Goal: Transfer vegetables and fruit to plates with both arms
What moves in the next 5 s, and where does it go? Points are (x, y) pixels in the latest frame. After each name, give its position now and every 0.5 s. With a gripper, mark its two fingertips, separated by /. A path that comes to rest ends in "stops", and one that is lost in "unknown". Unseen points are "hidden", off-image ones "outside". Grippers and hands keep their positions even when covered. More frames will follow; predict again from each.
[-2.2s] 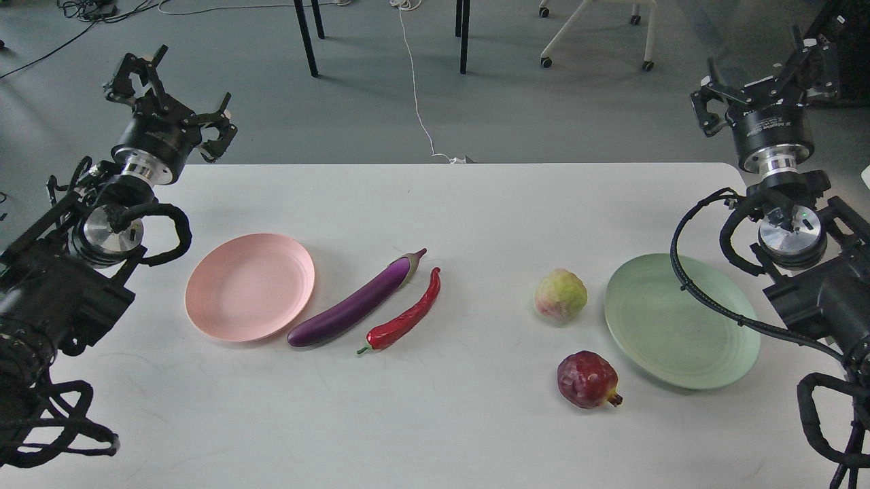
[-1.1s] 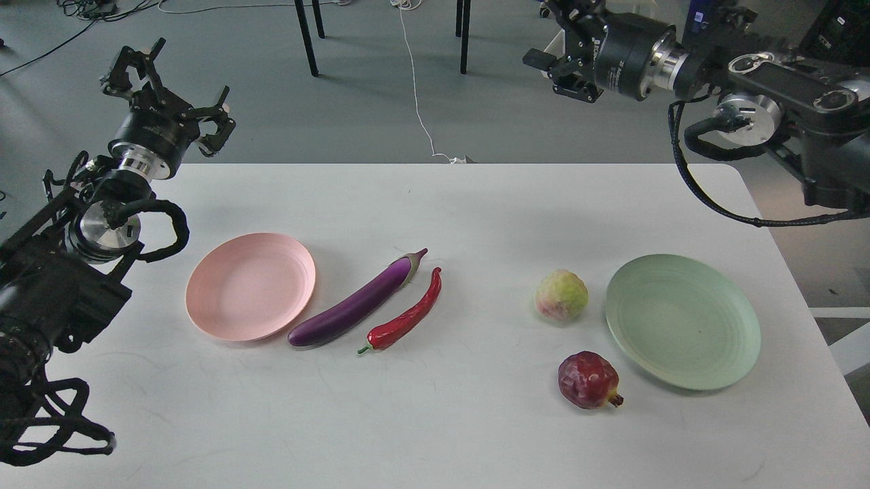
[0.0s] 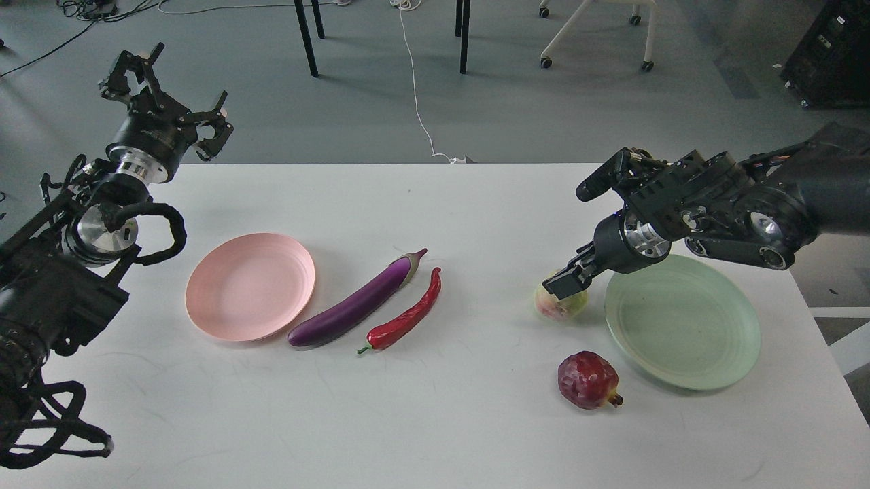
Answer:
yellow-green peach: (560, 295) (579, 281) (644, 266) (699, 293) stops
dark red pomegranate: (587, 379) (587, 379) (587, 379) (587, 379) (590, 375) (609, 346) (629, 317) (669, 339) (672, 342) stops
robot's left gripper: (164, 48)/(223, 91) (149, 44)/(210, 88) (136, 42)/(198, 86) (138, 41)/(199, 85) (124, 37)/(187, 82) (116, 37)/(179, 82) (111, 36)/(174, 82) (108, 31)/(172, 78) outside/(171, 43) (334, 66)/(314, 103) (408, 261)/(380, 232)
robot's right gripper: (547, 289)/(578, 261) (548, 294)/(562, 281) (653, 288)/(678, 273) (658, 283)/(700, 259) (563, 345)/(596, 317) (577, 392)/(591, 379) (626, 327)/(641, 312) (665, 349)/(703, 322) (622, 156)/(661, 163) (704, 5)/(700, 61) (786, 81)/(727, 131)

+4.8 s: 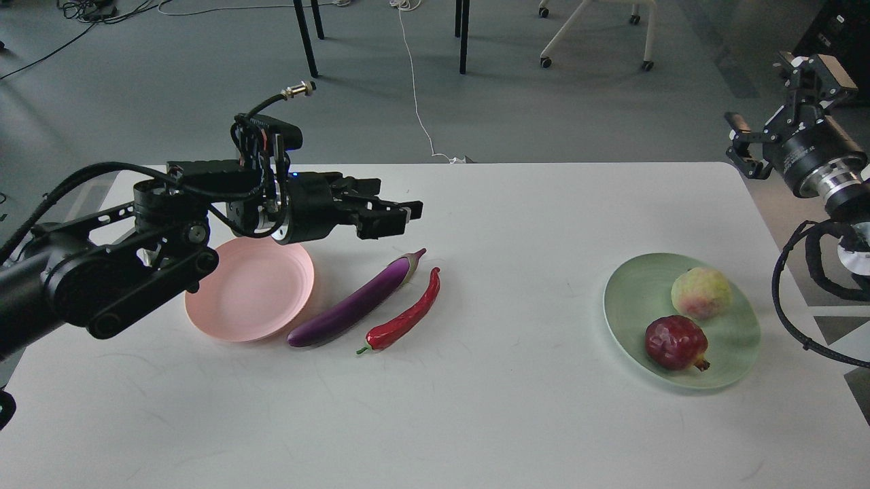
purple eggplant: (357, 303) (359, 292) (360, 277) (273, 271) (232, 278) (240, 282) stops
red chili pepper: (405, 318) (405, 318) (405, 318) (405, 318) (405, 318) (405, 318) (405, 315) (362, 262) (228, 222) (232, 259) (234, 268)
robot's left gripper: (418, 199)/(381, 185) (388, 302)/(370, 276) (372, 279)/(370, 277) (239, 244)/(232, 241) (251, 268)/(221, 257) (376, 236)/(351, 213) (405, 327)/(394, 309) (371, 279)/(369, 276) (222, 239)/(218, 237) (230, 280)/(198, 262) (228, 82)/(212, 119)
robot's right gripper: (778, 51)/(730, 108) (795, 83)/(733, 131) (801, 78)/(737, 126) (786, 80)/(723, 127) (790, 78)/(727, 125) (805, 77)/(739, 125) (824, 73)/(756, 121) (823, 74)/(756, 122) (820, 74)/(753, 122) (821, 72)/(754, 121) (857, 30)/(777, 78)

